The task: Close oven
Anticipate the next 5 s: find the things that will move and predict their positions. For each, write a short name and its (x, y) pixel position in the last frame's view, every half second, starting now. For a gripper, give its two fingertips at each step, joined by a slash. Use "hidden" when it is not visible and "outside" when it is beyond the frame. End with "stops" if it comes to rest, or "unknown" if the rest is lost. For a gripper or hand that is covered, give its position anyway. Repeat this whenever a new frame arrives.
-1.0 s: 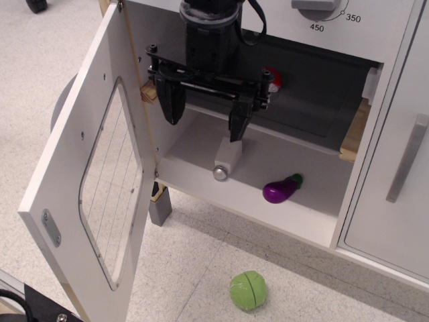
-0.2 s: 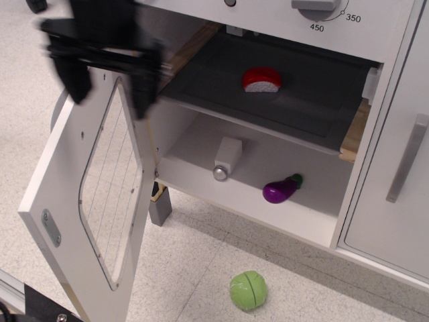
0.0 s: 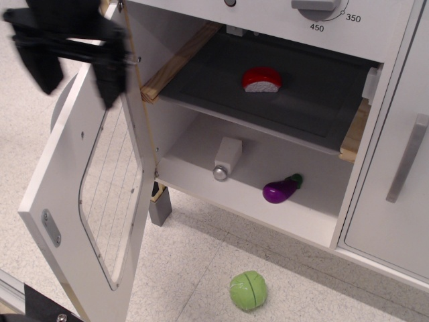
white oven door with window: (104, 178) (104, 178) (115, 180) (155, 177) (194, 165) (212, 152) (212, 152) (212, 152) (219, 148) (233, 132) (239, 125)
black robot gripper: (49, 93)/(109, 109) (29, 101)/(90, 111) (68, 123)/(132, 127) (132, 127)/(194, 117) (203, 121)/(258, 100) (246, 106)/(304, 85) (225, 109)/(288, 96) (199, 161)/(257, 173) (226, 158)/(279, 173) (253, 134)/(302, 147) (267, 124)/(314, 138)

